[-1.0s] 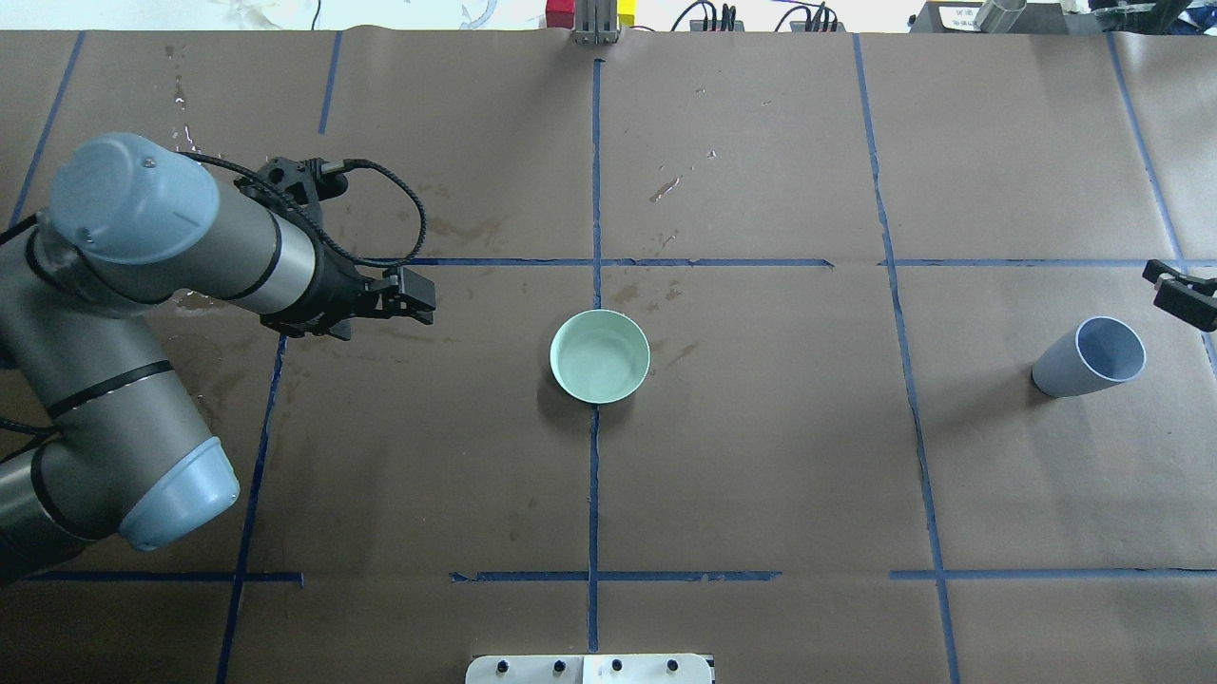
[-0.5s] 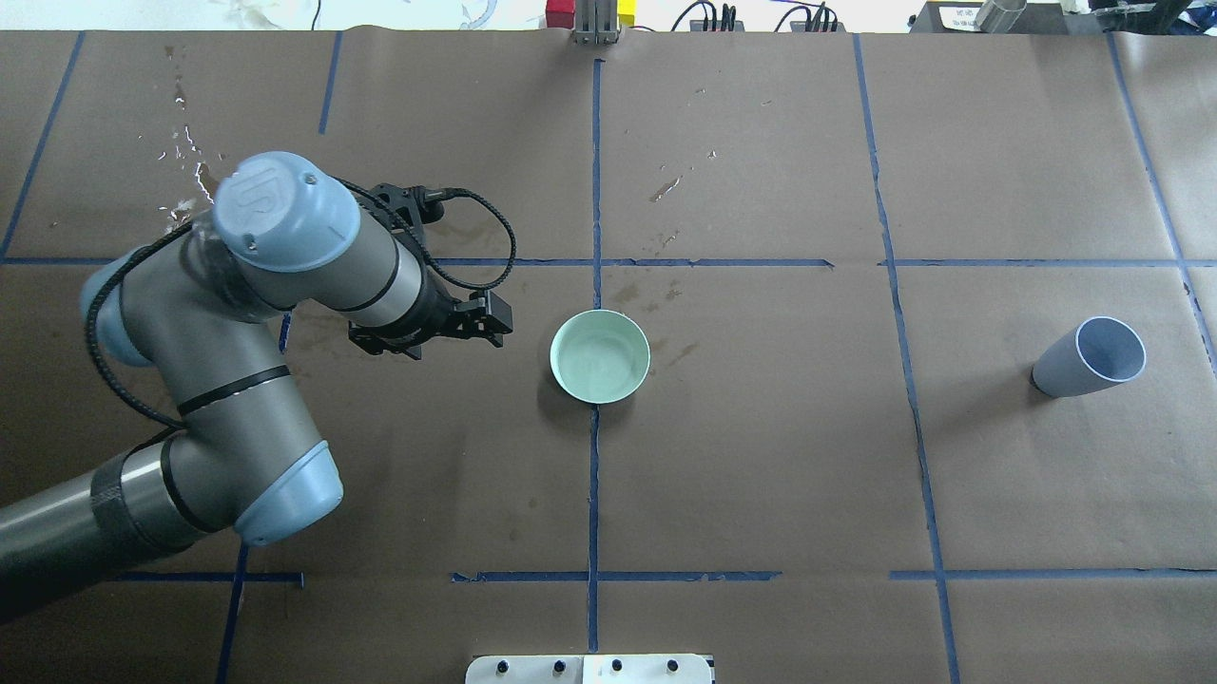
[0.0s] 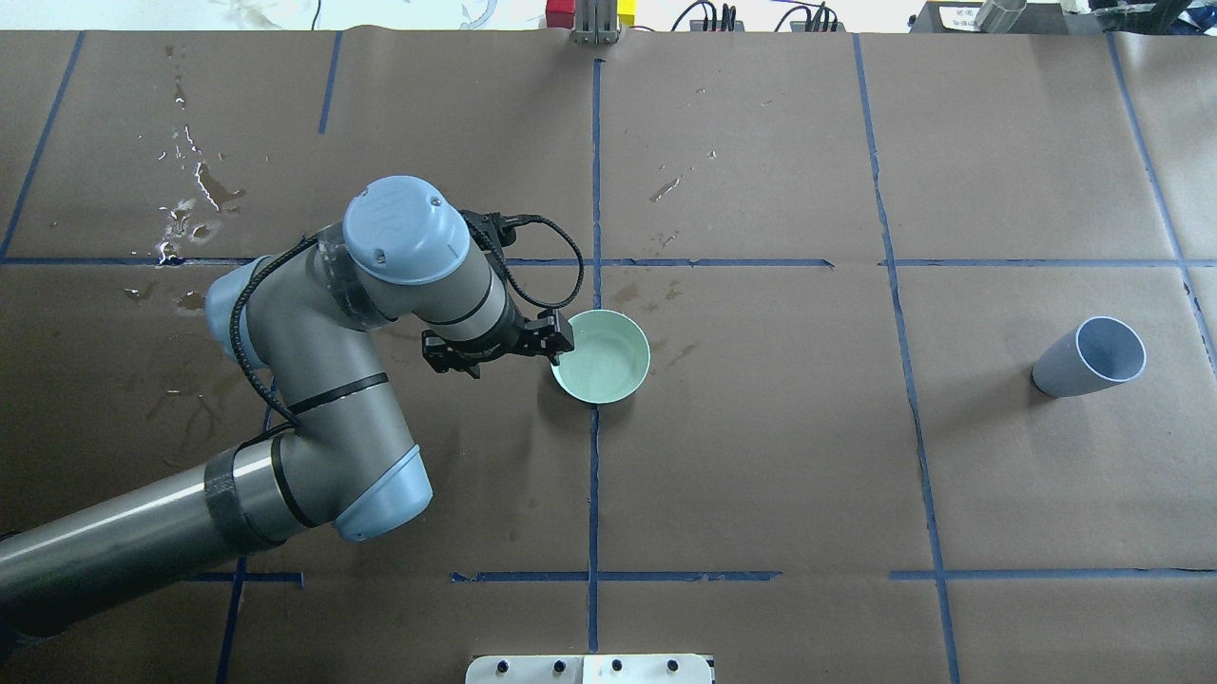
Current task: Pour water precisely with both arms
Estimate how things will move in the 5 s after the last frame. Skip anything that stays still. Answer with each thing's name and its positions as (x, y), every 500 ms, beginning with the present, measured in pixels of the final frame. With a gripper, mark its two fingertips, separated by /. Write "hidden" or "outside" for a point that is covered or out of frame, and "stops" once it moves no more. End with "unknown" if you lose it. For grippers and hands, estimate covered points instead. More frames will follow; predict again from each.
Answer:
pale green bowl: (599, 355) (599, 355) (599, 355) (600, 349) (544, 324) (423, 315) (285, 321) (169, 333) (123, 350) (103, 361) (105, 363)
robot's left gripper: (478, 369)/(550, 358) (504, 370)/(566, 360) (527, 375)/(572, 367) (554, 368)/(556, 367) (503, 331)/(505, 330) (379, 313)/(381, 313) (239, 314)/(241, 315) (120, 321)/(121, 322) (74, 338)/(75, 338) (52, 347)/(60, 349) outside/(44, 324)

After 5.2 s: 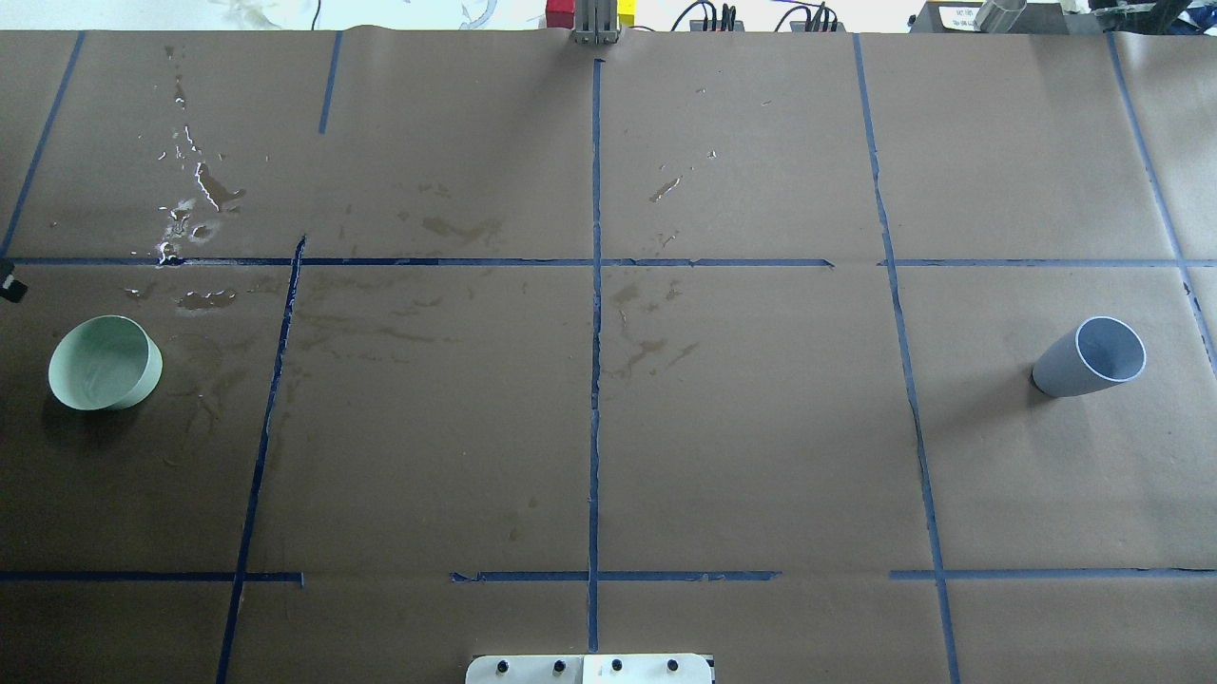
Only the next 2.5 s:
robot's left gripper: outside/(12, 293) outside outside outside outside outside

